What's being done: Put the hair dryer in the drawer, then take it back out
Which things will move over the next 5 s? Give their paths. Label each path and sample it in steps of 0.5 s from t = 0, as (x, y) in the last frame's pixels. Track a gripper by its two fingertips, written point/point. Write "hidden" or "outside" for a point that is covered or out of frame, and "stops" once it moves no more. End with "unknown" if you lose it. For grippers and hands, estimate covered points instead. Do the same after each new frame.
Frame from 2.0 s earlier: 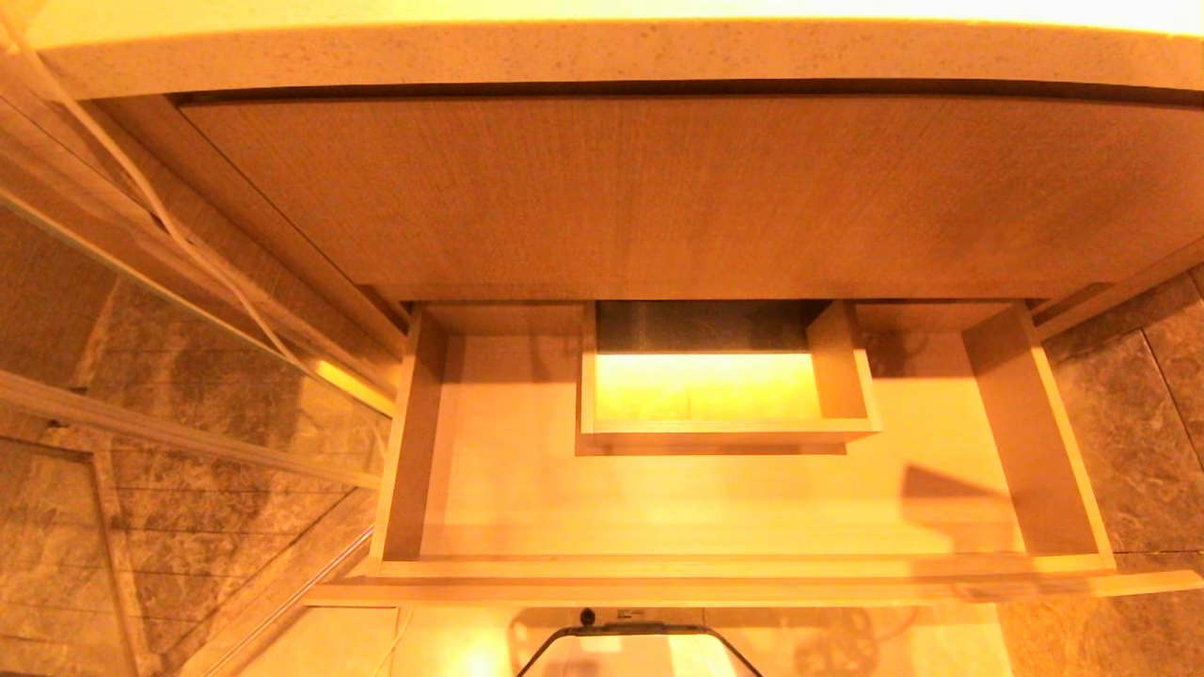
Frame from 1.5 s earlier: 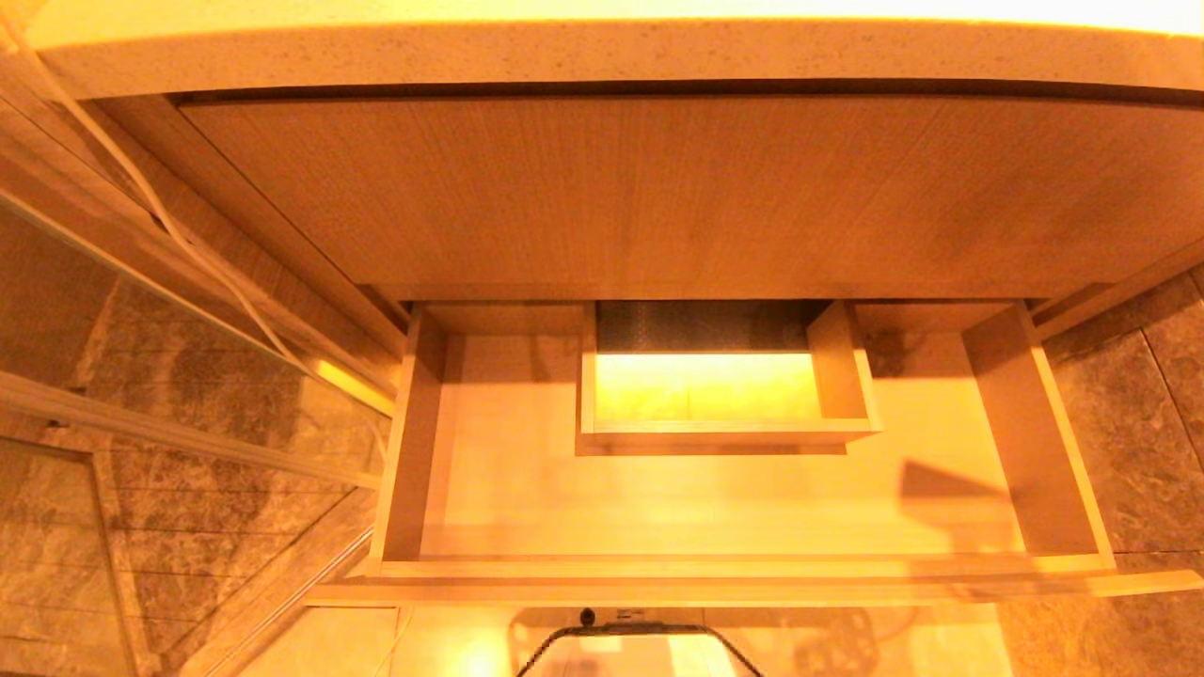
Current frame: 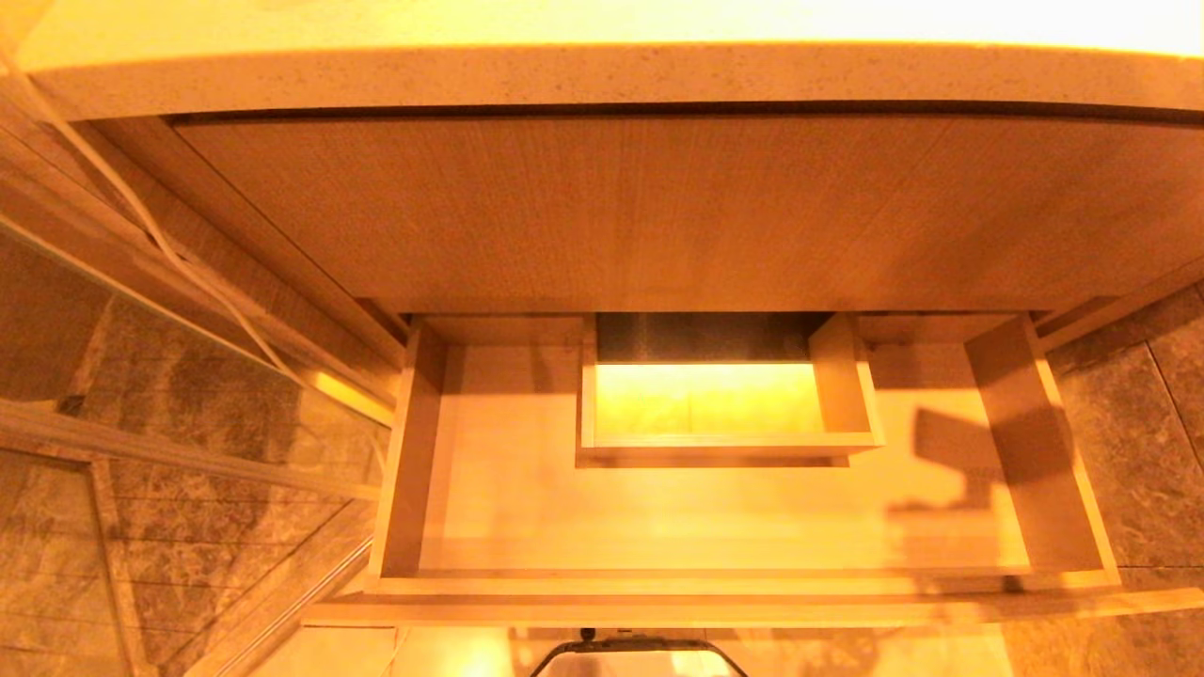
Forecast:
wooden drawer: (741, 472) (748, 525) (751, 543) stops

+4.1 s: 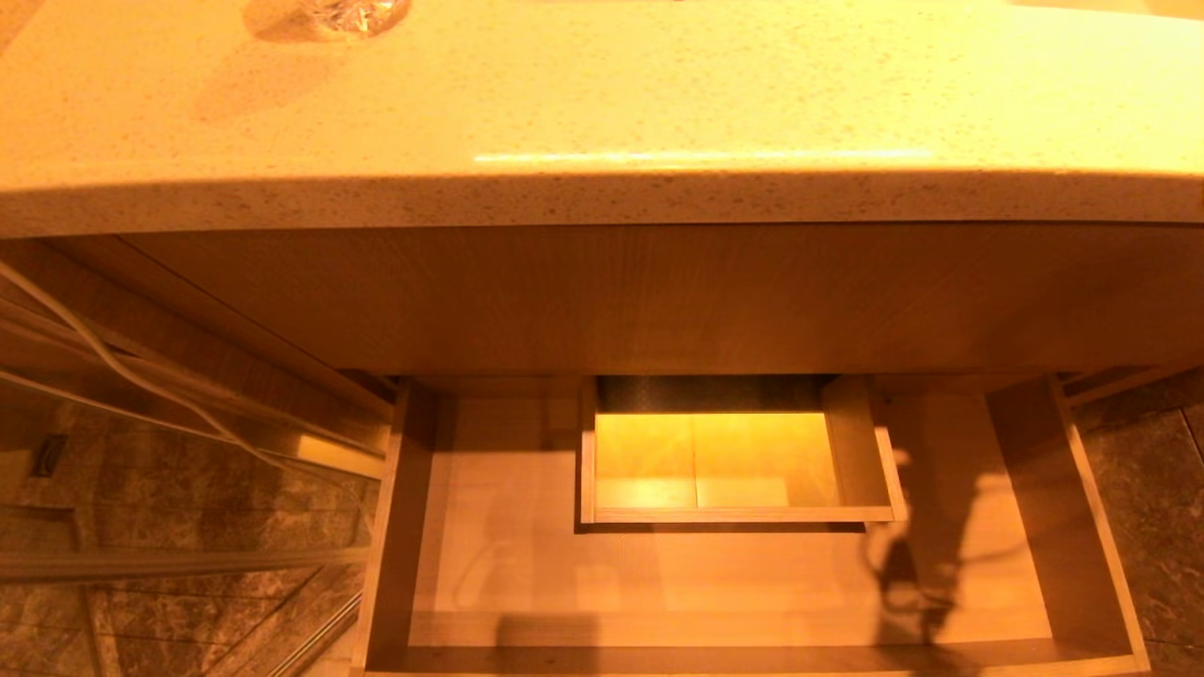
wooden drawer: (751, 543) (751, 543) (751, 543) (751, 543) (751, 543) (750, 543) (749, 539) (746, 525) (740, 476) (734, 436) (734, 436)

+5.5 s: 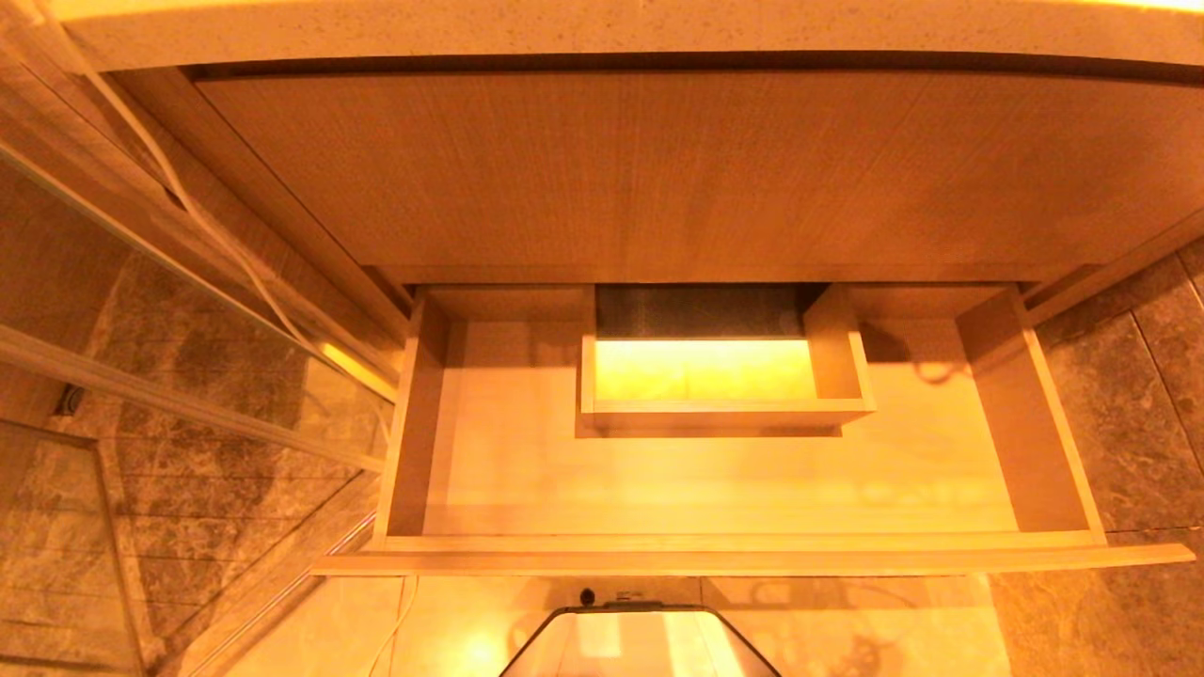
wooden drawer: (734, 436) (734, 436) (734, 431) (735, 424) (738, 431) (743, 445) (745, 451) (745, 451) (745, 451) (745, 448) (731, 354)
robot's right gripper: outside outside outside outside outside outside outside outside outside outside (1191, 437)/(1195, 437)

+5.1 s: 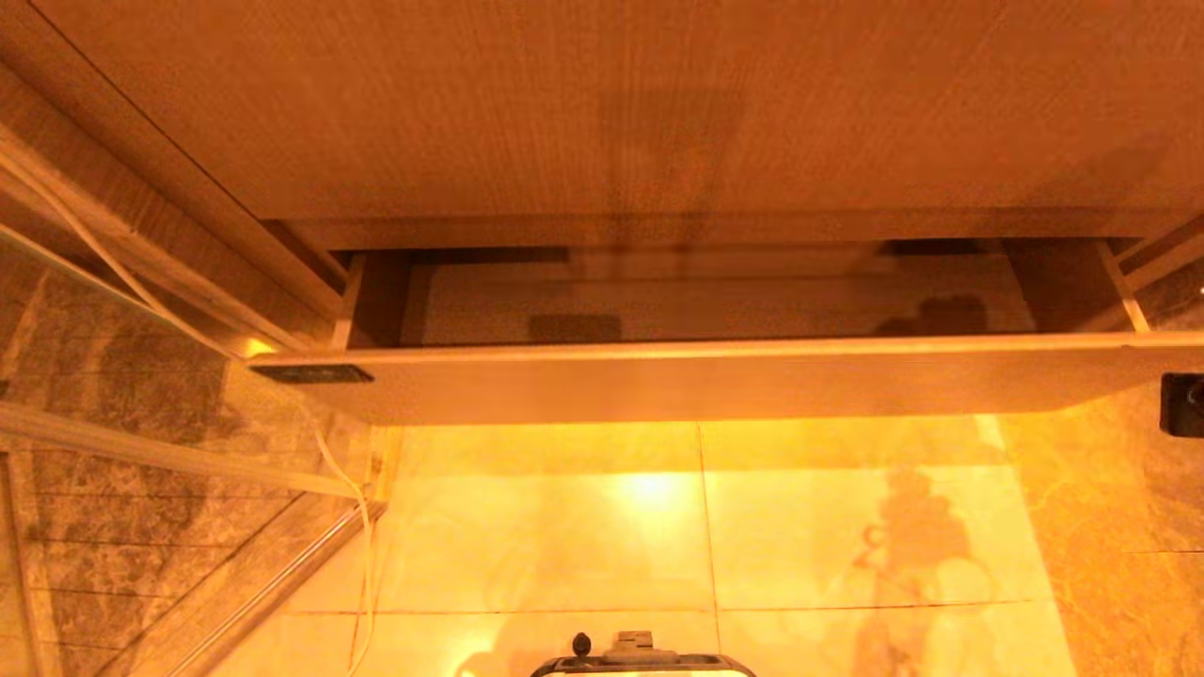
wooden drawer: (726, 323) (711, 269) stops
robot's right gripper: (1184, 394)/(1187, 395) (1191, 404)/(1195, 403) (1188, 447)/(1191, 446) (1162, 586)/(1166, 585) outside outside stops

